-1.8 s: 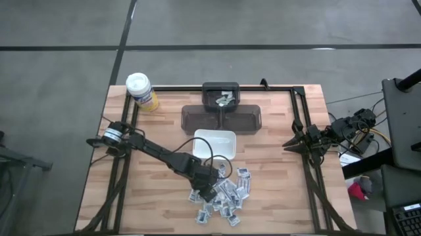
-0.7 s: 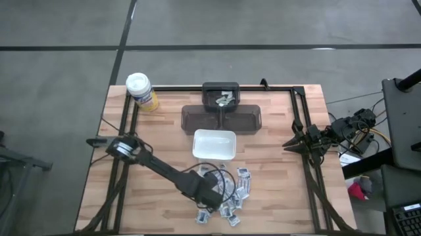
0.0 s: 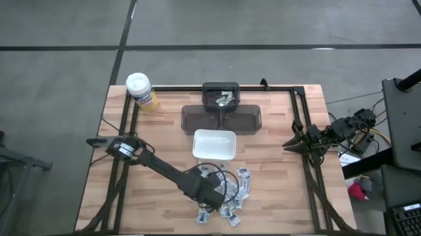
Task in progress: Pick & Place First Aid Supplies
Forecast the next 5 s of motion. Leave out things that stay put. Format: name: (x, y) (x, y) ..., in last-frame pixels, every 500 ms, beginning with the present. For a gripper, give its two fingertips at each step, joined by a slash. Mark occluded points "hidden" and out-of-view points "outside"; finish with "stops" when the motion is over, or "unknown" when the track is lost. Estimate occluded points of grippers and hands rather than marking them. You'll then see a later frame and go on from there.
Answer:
robot's left gripper: (207, 188)/(209, 192) (207, 188)/(210, 193) (206, 189)/(209, 193) (206, 187)/(209, 191) (205, 187)/(207, 190) (205, 188)/(206, 189) (208, 189)/(208, 189) (224, 194)/(224, 195) (242, 143)/(242, 143) (230, 96)/(230, 96) (219, 75)/(219, 75)

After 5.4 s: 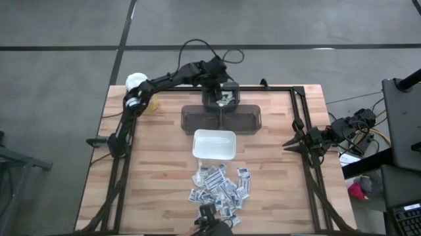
robot's left gripper: (216, 84)/(216, 84) (218, 90)/(218, 90) (218, 94)/(218, 94) (218, 94)/(218, 94) (216, 90)/(217, 94) (200, 109)/(203, 113) (199, 147)/(203, 151) (205, 172)/(209, 176) (196, 180)/(197, 185) (199, 177)/(200, 182) (201, 178)/(202, 183)

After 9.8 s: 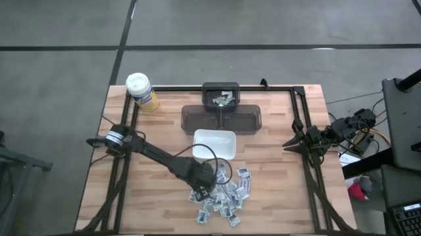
robot's left gripper: (201, 183)/(201, 183) (205, 171)/(205, 171) (216, 112)/(216, 112) (212, 72)/(212, 72) (219, 80)/(219, 80) (222, 91)/(222, 91) (220, 96)/(220, 96) (219, 96)/(219, 96) (217, 95)/(220, 97) (214, 102)/(218, 105) (203, 138)/(207, 142)

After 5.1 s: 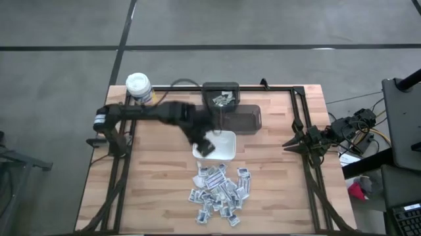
robot's left gripper: (203, 146)/(207, 151) (203, 172)/(207, 178) (212, 187)/(214, 194) (210, 189)/(213, 194) (193, 165)/(198, 169) (194, 164)/(199, 168) stops

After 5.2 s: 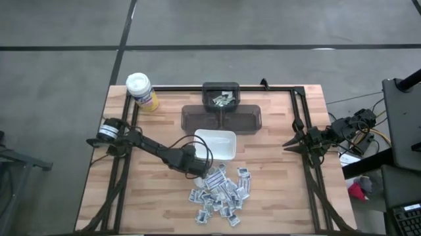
robot's left gripper: (192, 166)/(198, 167) (177, 172)/(183, 174) (186, 174)/(193, 176) (185, 177)/(191, 178) (183, 177)/(189, 178) (183, 177)/(189, 178) (184, 177)/(186, 178) (187, 178)/(188, 179) (204, 177)/(205, 178) (220, 123)/(221, 124) (220, 85)/(220, 86)

